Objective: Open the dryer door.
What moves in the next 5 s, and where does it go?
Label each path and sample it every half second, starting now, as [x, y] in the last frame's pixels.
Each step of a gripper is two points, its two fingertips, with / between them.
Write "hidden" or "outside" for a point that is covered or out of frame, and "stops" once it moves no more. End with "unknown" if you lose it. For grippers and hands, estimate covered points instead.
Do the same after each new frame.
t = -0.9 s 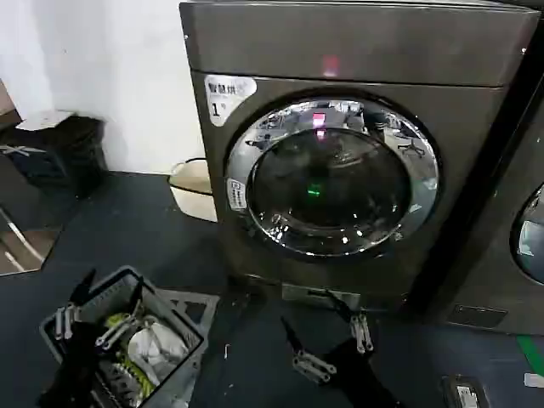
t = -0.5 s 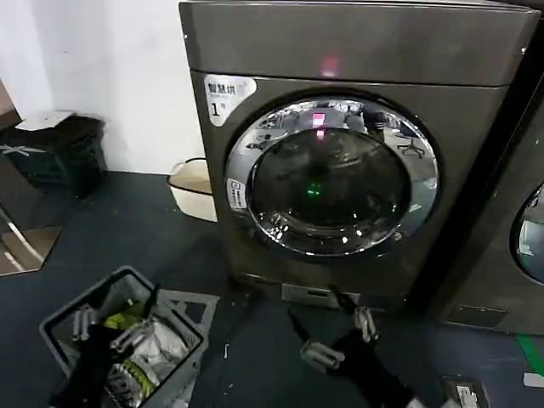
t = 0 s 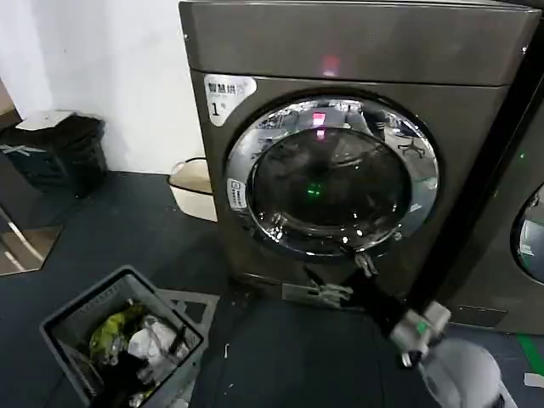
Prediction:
round chrome-rimmed glass dryer door: [332, 178] [332, 178] [332, 178] [332, 179] [329, 186] [331, 209] [344, 235] [370, 257] [406, 276] [468, 276] [512, 269]
left gripper: [139, 324]/[184, 327] [145, 324]/[187, 336] [152, 324]/[190, 346] [148, 325]/[188, 348] [123, 319]/[166, 328] [114, 280]/[145, 283] [158, 236]/[180, 251] [266, 238]/[289, 262] [348, 263]/[370, 299] [424, 277]/[448, 318] [474, 270]/[502, 312]
right gripper: [303, 268]/[340, 247] [276, 248]/[308, 228] [249, 229]/[277, 209] [227, 217]/[252, 197] [220, 234]/[244, 208] [246, 290]/[259, 252] [296, 354]/[293, 310] [421, 324]/[436, 283] outside outside outside

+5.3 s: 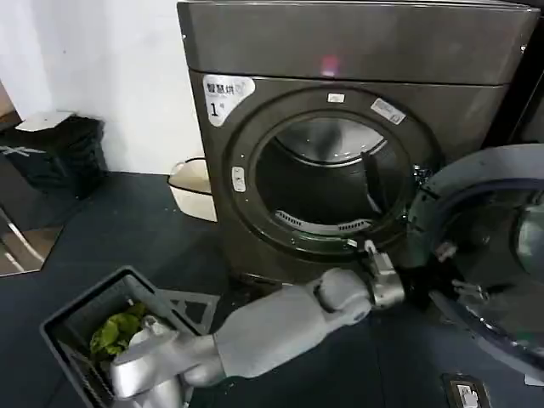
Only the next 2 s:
left gripper: [480, 248]/[513, 286] [394, 227]/[419, 266] [271, 246]/[273, 286] [206, 262]/[194, 296] [157, 276]/[134, 303]

